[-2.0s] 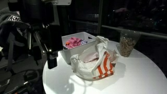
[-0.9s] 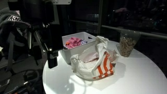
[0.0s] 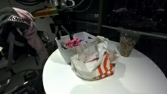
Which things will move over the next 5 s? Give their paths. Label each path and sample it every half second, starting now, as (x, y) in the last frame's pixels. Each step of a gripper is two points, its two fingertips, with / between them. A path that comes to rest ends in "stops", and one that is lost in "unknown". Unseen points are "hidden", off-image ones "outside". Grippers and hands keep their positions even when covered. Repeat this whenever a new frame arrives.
pink cloth: (74, 43) (74, 43) (74, 43) (74, 43) (74, 43) (74, 44) (74, 44) (80, 37) (87, 28) (93, 24) (92, 34)
gripper: (72, 40)/(60, 40) (69, 29)/(59, 30) (68, 30)/(59, 31) (71, 31)/(62, 31) (77, 37)/(69, 36) (77, 43)/(70, 42) (77, 45)/(73, 44) (77, 42)/(76, 42) (86, 22)/(85, 22) outside (95, 10)/(94, 11)

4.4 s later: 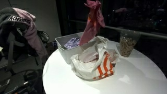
pink cloth: (93, 21) (92, 32) (92, 43) (91, 53) (90, 58) (90, 60) (90, 61) stops
gripper: (95, 3)/(94, 3) (97, 4)/(95, 5) (95, 23)/(94, 23) (94, 41)/(94, 41) (94, 52)/(94, 52) (95, 54)/(89, 53) (88, 37)/(79, 37) (76, 33)/(69, 33) (76, 38)/(68, 38) (78, 44)/(70, 43) (78, 46)/(73, 46)

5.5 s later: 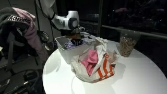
pink cloth: (90, 62) (90, 62) (90, 62) (90, 62) (90, 62) (90, 62) (90, 63) (90, 64) (90, 65) (90, 65) (91, 67)
purple checkered cloth: (75, 45) (78, 41) (81, 37) (85, 35) (90, 34) (94, 33) (94, 42) (92, 47) (89, 51) (87, 55) (87, 59)
gripper: (78, 48)/(77, 48) (77, 44)/(76, 43) (82, 27)/(82, 27) (86, 2)/(85, 3) outside (94, 7)/(93, 8) (92, 23)/(91, 24) (85, 36)/(84, 36) (76, 37)/(76, 37) (85, 43)/(85, 43) (91, 53)/(91, 53)

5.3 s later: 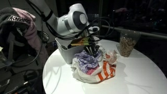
gripper: (94, 57)/(94, 57) (98, 66)/(96, 65) (106, 51)/(98, 53) (91, 31)/(82, 33) (83, 30)/(75, 30) (82, 36)/(74, 36) (81, 46)/(75, 44) (83, 51)/(77, 48) (83, 51)/(80, 49) (81, 49)/(81, 49) (80, 47)/(80, 47)

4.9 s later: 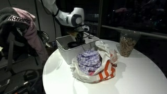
black bowl: (75, 46) (77, 44) (75, 37) (77, 39) (81, 45) (84, 54) (92, 56) (91, 56) stops
gripper: (80, 47)/(80, 47) (83, 44)/(82, 44) (82, 37)/(82, 37) (84, 37)/(83, 37) (89, 45)/(89, 44) (90, 55)/(90, 55) (98, 57)/(98, 57) (101, 62)/(98, 61) (105, 50)/(97, 52) (92, 34)/(86, 36) (83, 36)/(77, 36)

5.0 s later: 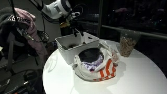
black bowl: (89, 55) (89, 55) (89, 55) (89, 55) (89, 55) (89, 55) (89, 55) (89, 55) (88, 56) (90, 57) (92, 57)
brown plush toy: (83, 46) (83, 46) hidden hidden hidden (86, 40) (87, 34) (89, 41) (90, 52) (92, 56) (94, 59)
gripper: (83, 36)/(77, 36) (87, 43)/(80, 43) (89, 49)/(82, 48) (89, 51)/(85, 50) (88, 51)/(87, 51) (85, 38)/(84, 38) (88, 31)/(87, 31) (89, 38)/(88, 38) (90, 52)/(89, 52) (95, 62)/(94, 62) (99, 58)/(93, 57)

